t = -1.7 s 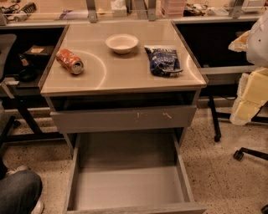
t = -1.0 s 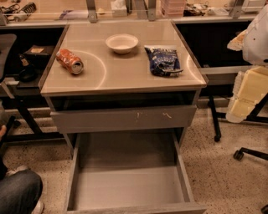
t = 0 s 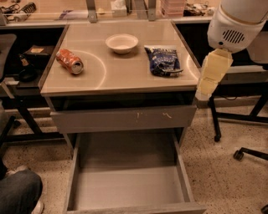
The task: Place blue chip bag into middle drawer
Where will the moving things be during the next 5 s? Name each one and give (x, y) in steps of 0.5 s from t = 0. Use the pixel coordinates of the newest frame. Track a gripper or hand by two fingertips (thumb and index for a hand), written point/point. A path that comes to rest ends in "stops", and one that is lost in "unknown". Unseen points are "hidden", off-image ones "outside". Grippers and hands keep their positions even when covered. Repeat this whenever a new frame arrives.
robot gripper with yellow fingers: (202, 99)/(214, 40) (185, 91)/(204, 41) (175, 84)/(199, 42) (168, 77)/(196, 42) (161, 68)/(193, 42) (156, 65)/(188, 43) (150, 62)/(183, 45) (149, 64)/(182, 47) (149, 66)/(182, 49) (149, 69)/(181, 52) (149, 71)/(179, 56)
human hand: outside (14, 123)/(8, 127) outside outside (4, 126)/(0, 130) (9, 127)/(4, 131) (13, 129)/(8, 132) (17, 132)/(10, 135) (20, 135)/(13, 138) (22, 138)/(15, 140) (20, 141)/(14, 142)

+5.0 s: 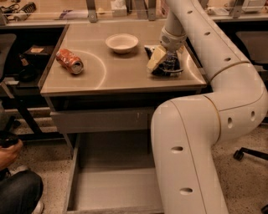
blue chip bag: (164, 61) (164, 61) (164, 60) (165, 59) (165, 59) (171, 57) (180, 62) (187, 67) (193, 68) (200, 74) (201, 84)
robot gripper with yellow fingers: (149, 71)/(179, 56) (150, 73)/(176, 58) (154, 71)/(172, 61) (158, 69)/(168, 64) (160, 68)/(166, 65) (166, 63)/(172, 61) (177, 68)/(182, 66) (183, 73)/(189, 70) (189, 74)/(195, 72) (196, 81)/(202, 78) (197, 91)/(203, 88)

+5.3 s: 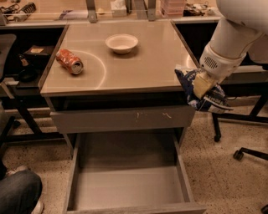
blue chip bag: (202, 90) (193, 113) (182, 133) (168, 153) (154, 167) (145, 174) (135, 180) (126, 177) (119, 175) stops
robot gripper with yellow fingers: (198, 97)/(204, 94) (188, 121)/(194, 118) (179, 141)/(184, 138) (165, 162)/(170, 159) (151, 175)/(156, 172) (142, 182)/(147, 179) (132, 187)/(137, 184) (122, 183)/(127, 181) (115, 181)/(119, 179) (113, 180)/(117, 178) (113, 181)/(117, 178)

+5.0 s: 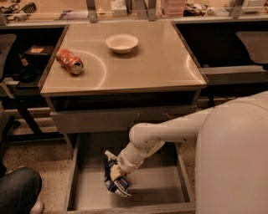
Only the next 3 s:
blue chip bag: (116, 175) (114, 175) (113, 176) (115, 176) (115, 177) (114, 177) (111, 178)
robot gripper with yellow fingers: (113, 181)/(117, 178) (110, 180)/(115, 178) (110, 181)/(114, 178) (111, 182)/(116, 179) (111, 182)/(116, 179) (110, 182)/(118, 179) (105, 183)/(121, 177)

